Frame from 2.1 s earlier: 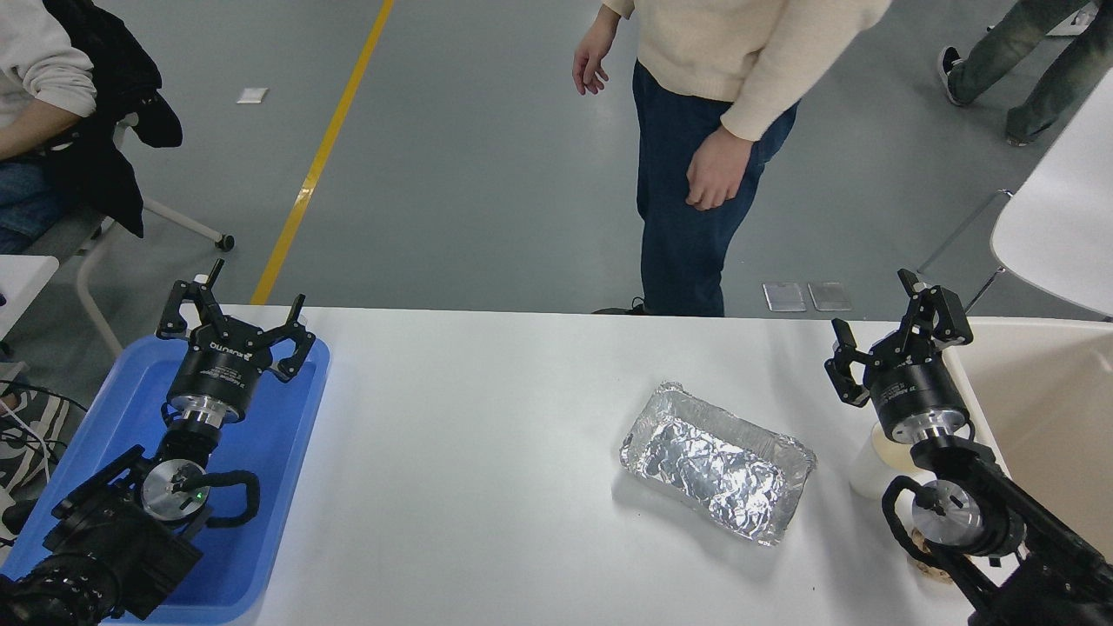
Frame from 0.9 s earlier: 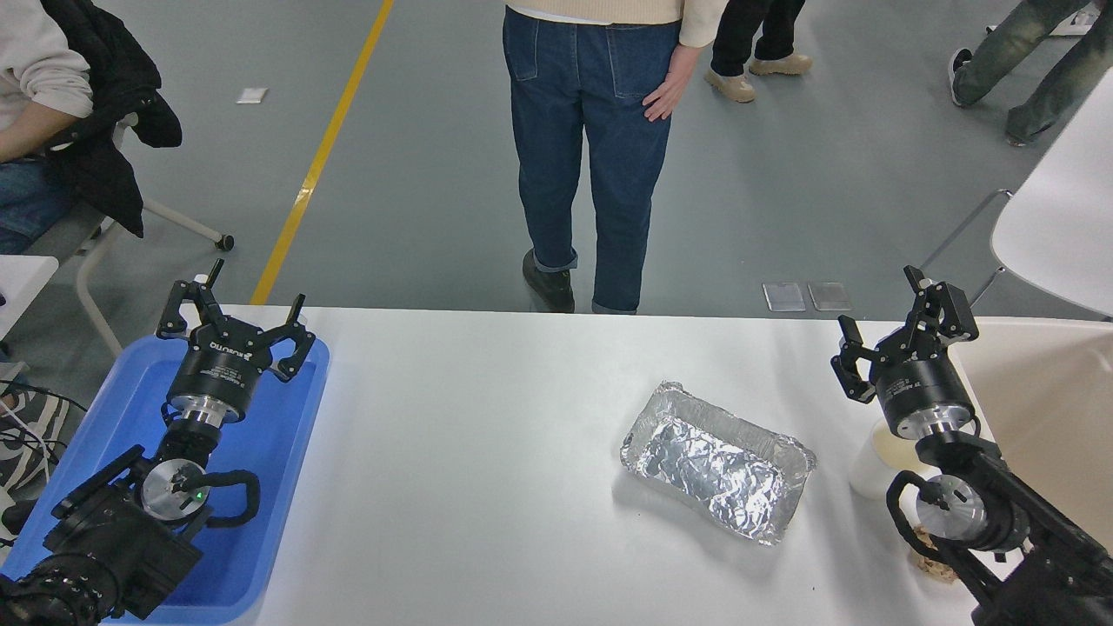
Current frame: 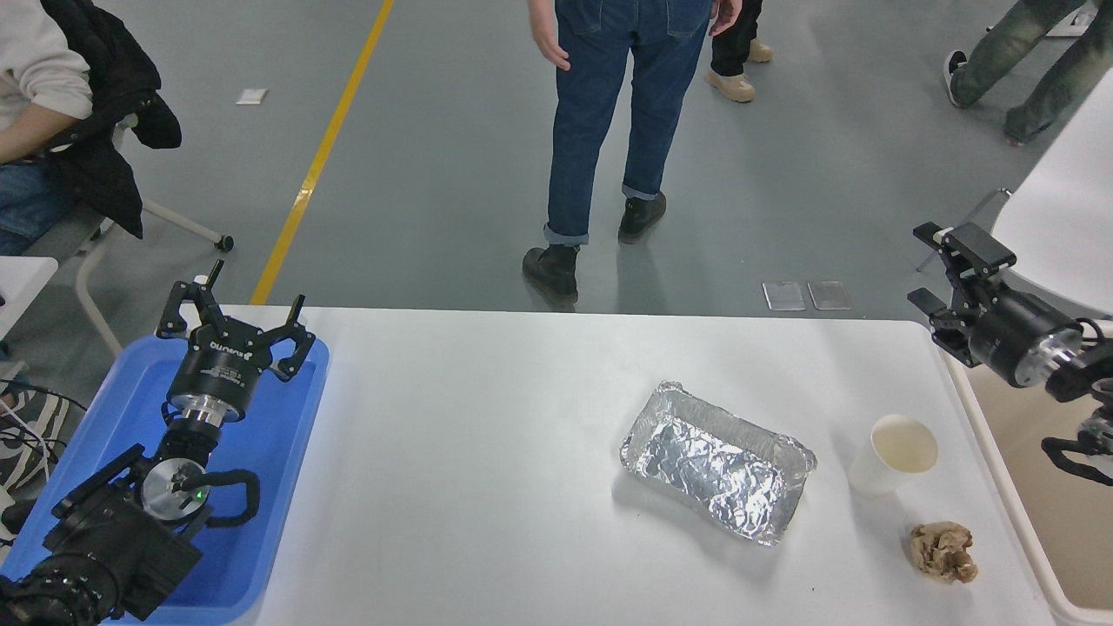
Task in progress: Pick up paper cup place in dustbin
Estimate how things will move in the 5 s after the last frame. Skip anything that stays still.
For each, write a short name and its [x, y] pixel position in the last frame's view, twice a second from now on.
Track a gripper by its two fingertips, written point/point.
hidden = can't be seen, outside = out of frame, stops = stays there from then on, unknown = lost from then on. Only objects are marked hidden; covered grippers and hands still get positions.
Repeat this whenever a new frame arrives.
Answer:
robot's right gripper: [917, 234]/[913, 293] [877, 304]/[920, 344] [856, 359]/[925, 382] [859, 354]/[948, 357] [923, 297]/[1027, 294] [950, 267]/[1059, 268] [919, 348]/[1011, 361] [879, 408]/[955, 419] [887, 435]/[962, 445] [908, 452]/[932, 457] [921, 457]/[921, 457]

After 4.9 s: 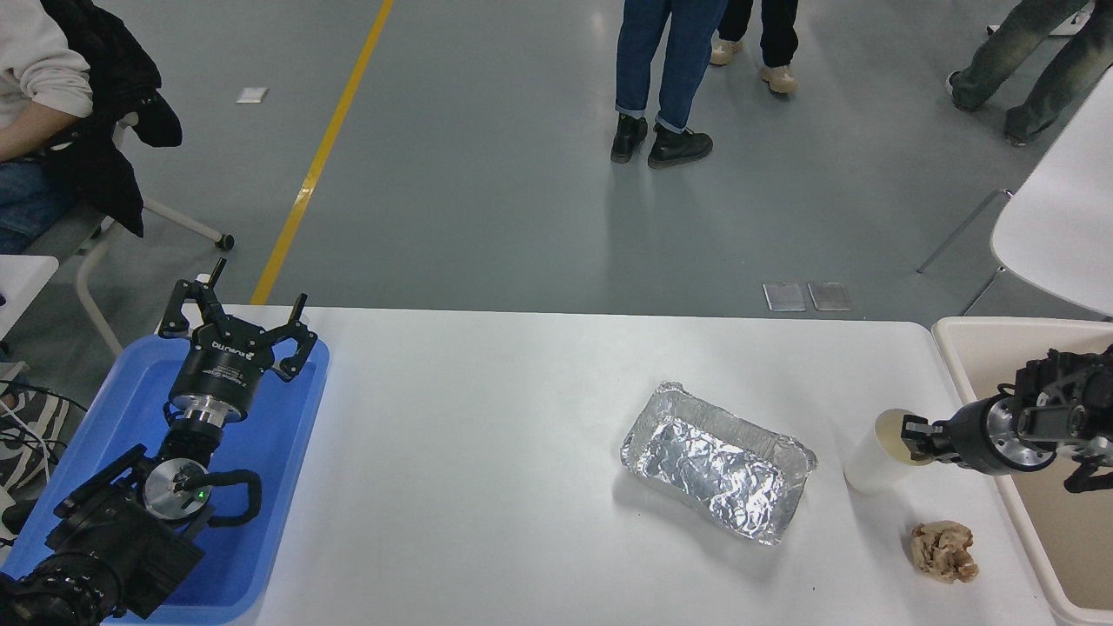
white paper cup: [885, 452] [889, 449] [902, 438] [949, 343] [1021, 298] [1111, 323] hidden hidden hidden hidden hidden
robot's right gripper: [920, 455]/[920, 455] [926, 454]/[926, 454] [938, 446]/[938, 446] [1006, 324]/[1006, 324] [1063, 270]/[1063, 270] outside outside outside outside outside outside

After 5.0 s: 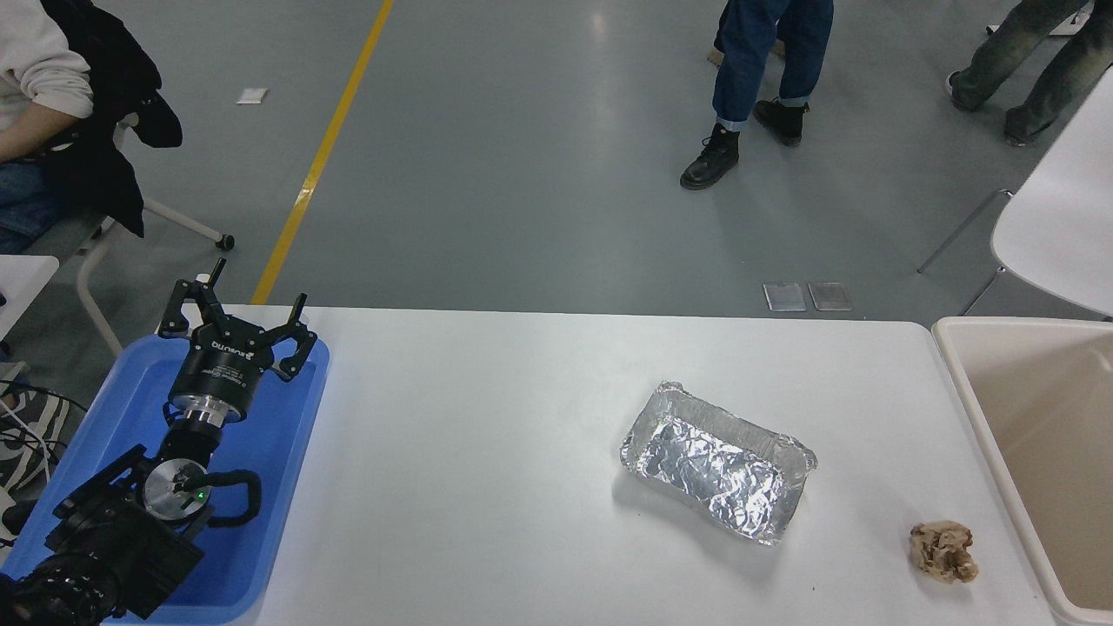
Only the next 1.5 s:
robot's right gripper: outside [1101, 399]/outside [1015, 402]/[1097, 446] [975, 313]/[1075, 336]

